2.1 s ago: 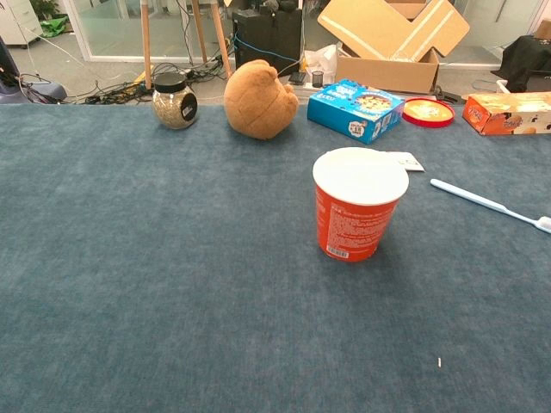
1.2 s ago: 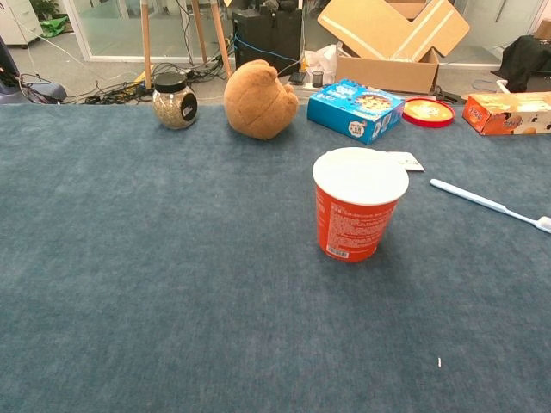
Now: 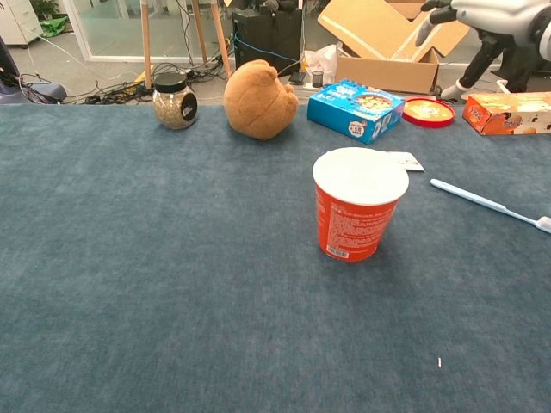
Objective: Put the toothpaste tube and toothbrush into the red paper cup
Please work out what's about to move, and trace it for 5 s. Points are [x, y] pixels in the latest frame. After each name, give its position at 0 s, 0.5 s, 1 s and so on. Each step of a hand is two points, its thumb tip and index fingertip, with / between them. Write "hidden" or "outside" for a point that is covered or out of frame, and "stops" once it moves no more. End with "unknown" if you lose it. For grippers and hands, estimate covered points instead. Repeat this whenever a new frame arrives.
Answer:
white toothpaste tube: [375, 160] [375, 160] [375, 160] [375, 160] [375, 160] [375, 160] [375, 160] [376, 160] [377, 159] [375, 150] [368, 130]
five-fingered robot hand: [443, 96]/[418, 44] [407, 126]/[384, 86] [387, 140]/[368, 108] [381, 152]/[361, 125] [376, 160]/[354, 137] [368, 165]/[347, 145] [365, 166]/[347, 151] [364, 166]/[350, 153] [363, 164]/[354, 153] [362, 154]/[356, 139] [359, 131]/[356, 109]

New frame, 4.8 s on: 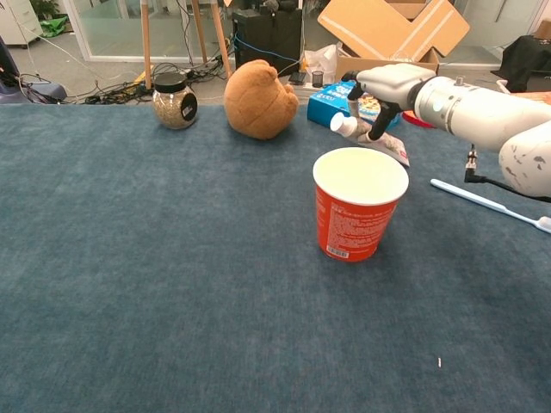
white toothpaste tube: [371, 139] [364, 111] [385, 73] [396, 44] [407, 47] [419, 68] [412, 96] [399, 120] [386, 142] [377, 160] [369, 170]
five-fingered robot hand: [359, 140]/[356, 120] [362, 112]/[359, 88] [390, 70]/[389, 46] [408, 29]/[404, 9] [431, 14]/[419, 1] [430, 52]/[424, 27] [417, 87]/[411, 59] [399, 118]/[392, 91] [386, 139]/[380, 114] [375, 160]/[366, 135] [367, 169]/[359, 145]

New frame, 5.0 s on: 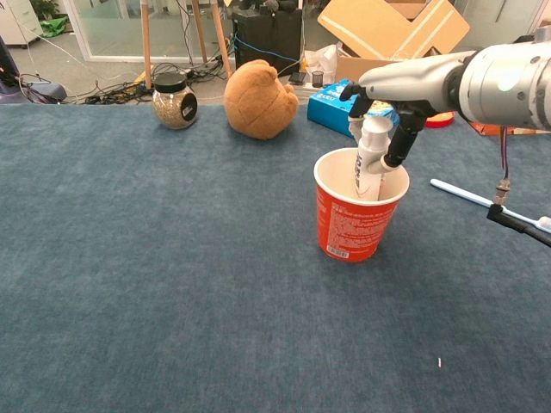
white toothpaste tube: [369, 169] [361, 174] [349, 181] [339, 184] stops
five-fingered robot hand: [368, 169]/[360, 145] [356, 174]/[348, 151] [345, 180]/[335, 155] [343, 180]/[330, 153] [353, 166]/[335, 134] [397, 130]/[367, 84] [460, 145]/[436, 90] [486, 161]/[470, 112] [478, 172]/[468, 135] [465, 181]/[458, 152] [457, 189]/[451, 162]

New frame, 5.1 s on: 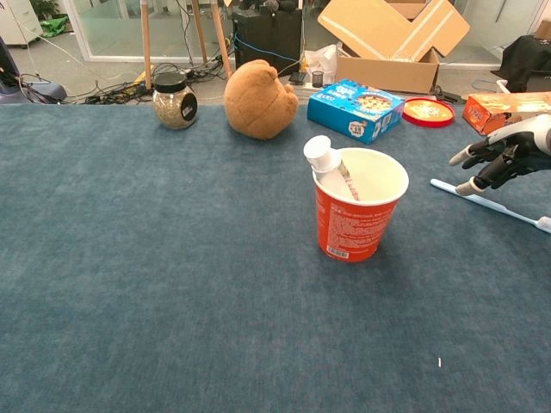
light blue toothbrush: [492, 205] [492, 205] [490, 205] [484, 207] [479, 207] stops
five-fingered robot hand: [456, 190]/[450, 163] [446, 194]/[440, 168] [439, 197]/[433, 172] [433, 201]/[424, 176] [433, 196]/[420, 169] [454, 158]/[433, 128] [470, 179]/[448, 152] [467, 202]/[450, 182] [463, 213]/[449, 196] [455, 220]/[441, 204] [448, 222]/[439, 208]

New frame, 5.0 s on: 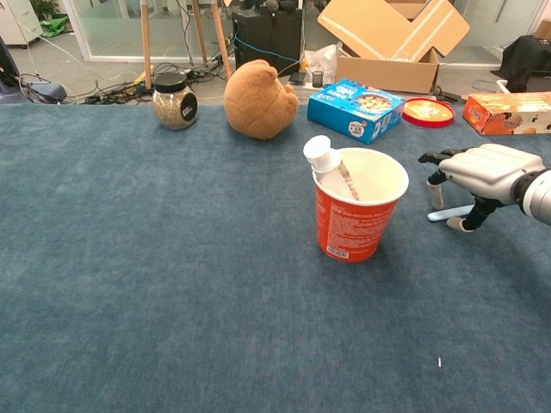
light blue toothbrush: [479, 207] [479, 207] [479, 208] [485, 210] [483, 200] [470, 175] [462, 142] [446, 94] [404, 75] [356, 90] [351, 116]
five-fingered robot hand: [448, 222]/[439, 208] [445, 223]/[439, 210] [444, 222]/[441, 212] [446, 221]/[444, 209] [447, 207]/[445, 194] [440, 176]/[439, 162] [437, 137]/[437, 121] [428, 77]/[427, 61] [391, 49]/[389, 35] [343, 60]/[339, 48] [337, 89]/[336, 77]

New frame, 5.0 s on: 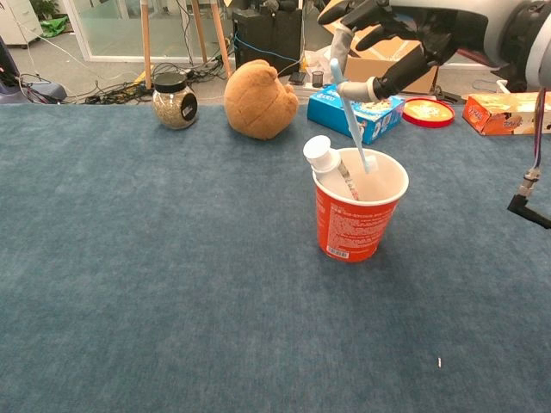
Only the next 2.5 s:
light blue toothbrush: [351, 116] [359, 143] [362, 156] [366, 198] [367, 208] [367, 208]
five-fingered robot hand: [337, 89]/[336, 77] [347, 117]/[344, 108] [358, 133]/[354, 125] [365, 139]/[353, 125] [390, 129]/[372, 106] [477, 130]/[450, 87]

